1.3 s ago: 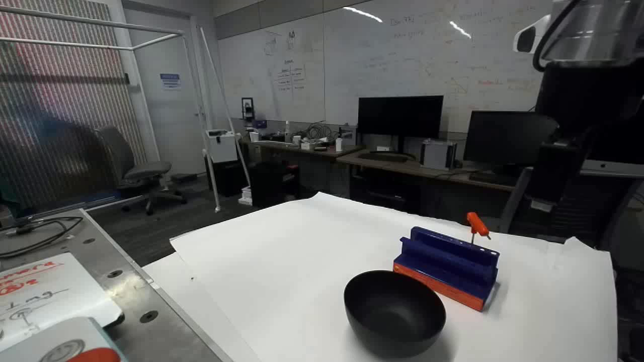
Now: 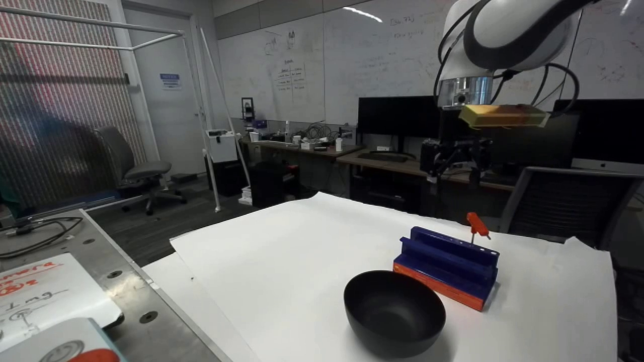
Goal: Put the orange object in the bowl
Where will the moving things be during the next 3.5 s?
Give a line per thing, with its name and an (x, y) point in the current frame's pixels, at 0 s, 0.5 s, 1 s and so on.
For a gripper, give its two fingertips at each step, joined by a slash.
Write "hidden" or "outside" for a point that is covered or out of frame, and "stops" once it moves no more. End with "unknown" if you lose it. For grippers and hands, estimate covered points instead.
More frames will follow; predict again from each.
orange T-handle hex key: (475, 233) (475, 233) (475, 233) (476, 234) (476, 221) (460, 172) (439, 206) (420, 243)
robot gripper: (433, 194)/(473, 192) (440, 205)/(483, 202) (452, 218)/(498, 216) (464, 230)/(483, 226) (467, 218)/(483, 213) (450, 169)/(471, 164) (429, 202)/(449, 196) (409, 237)/(428, 231)

